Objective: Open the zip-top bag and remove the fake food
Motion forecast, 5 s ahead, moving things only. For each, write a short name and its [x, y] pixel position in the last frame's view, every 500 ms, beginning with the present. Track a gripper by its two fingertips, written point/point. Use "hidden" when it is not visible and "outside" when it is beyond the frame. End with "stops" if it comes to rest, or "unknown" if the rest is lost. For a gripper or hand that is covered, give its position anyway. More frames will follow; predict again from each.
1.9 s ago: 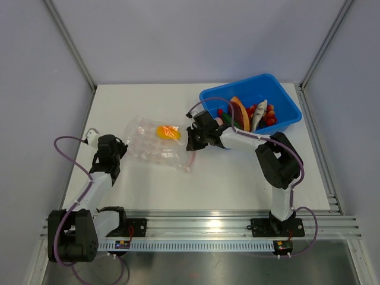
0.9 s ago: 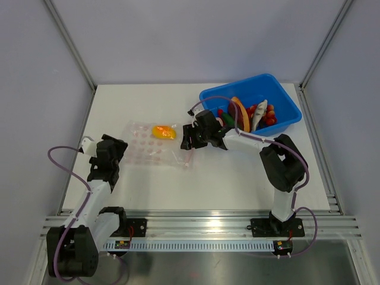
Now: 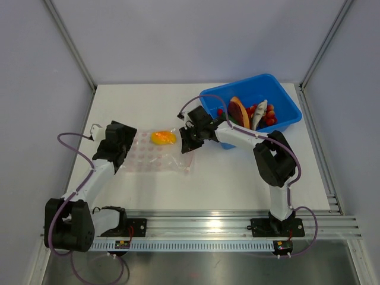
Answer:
clear zip-top bag with pink dots: [157, 151] [157, 151] [157, 152] [158, 151] [159, 150] [159, 150] [159, 150] [157, 150] [152, 149] stops
robot's left gripper: [126, 145]/[133, 129] [136, 144]/[143, 128] [144, 147]/[150, 133] [145, 143]/[150, 132] [149, 141]/[149, 141] [147, 143]/[147, 143] [144, 141]/[144, 141] [134, 133]/[146, 120] [140, 136]/[153, 125] [144, 137]/[157, 125] [146, 137]/[158, 126]
robot's right gripper: [183, 152]/[185, 151] [182, 153]/[187, 151] [181, 153]/[187, 151] [180, 153]/[186, 150] [179, 154]/[187, 151] [187, 141]/[197, 138] [194, 142]/[200, 140] [184, 143]/[193, 140] [175, 146]/[185, 142] [171, 145]/[181, 141] [170, 146]/[180, 142]

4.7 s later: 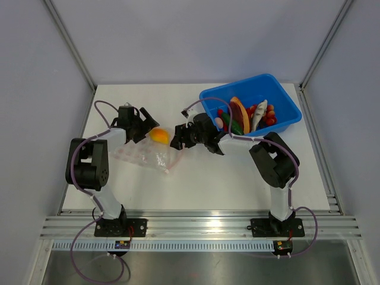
yellow-orange fake mango: [159, 136] [161, 137] [163, 139] [164, 139] [165, 141] [166, 143] [165, 144] [165, 144] [168, 144] [175, 141] [206, 118]
robot's left gripper: [146, 136]/[158, 124] [148, 136]/[157, 128] [150, 135]/[156, 130] [153, 136]/[159, 131] [156, 135]/[162, 131] [160, 137]/[166, 133] [160, 137]/[167, 133] [156, 138]/[161, 134] [147, 139]/[152, 134] [141, 140]/[146, 134] [138, 138]/[144, 131]
robot's right gripper: [171, 145]/[180, 141] [169, 147]/[179, 143] [169, 148]/[180, 144] [167, 147]/[178, 140] [167, 151]/[178, 141] [167, 151]/[178, 140] [169, 151]/[177, 142] [169, 152]/[176, 144] [169, 149]/[176, 141] [181, 152]/[189, 144] [205, 128]/[216, 122]

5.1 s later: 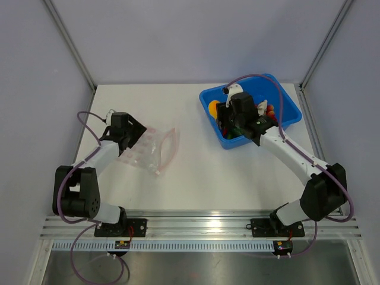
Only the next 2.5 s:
yellow-orange fake mango: [216, 110] [223, 112] [225, 116] [223, 123] stops
pale pink fake egg: [218, 122] [218, 122] [218, 122] [216, 118] [214, 115] [214, 115]
robot's left gripper: [137, 138]/[145, 128] [143, 132]/[154, 120] [145, 131]/[156, 121] [146, 132]/[158, 121] [148, 130]/[162, 120] [150, 143]/[162, 136]
robot's right gripper: [218, 121]/[229, 118] [224, 121]/[235, 119] [227, 123]/[238, 122] [225, 115]/[244, 116] [233, 111]/[253, 115] [248, 130]/[266, 134]

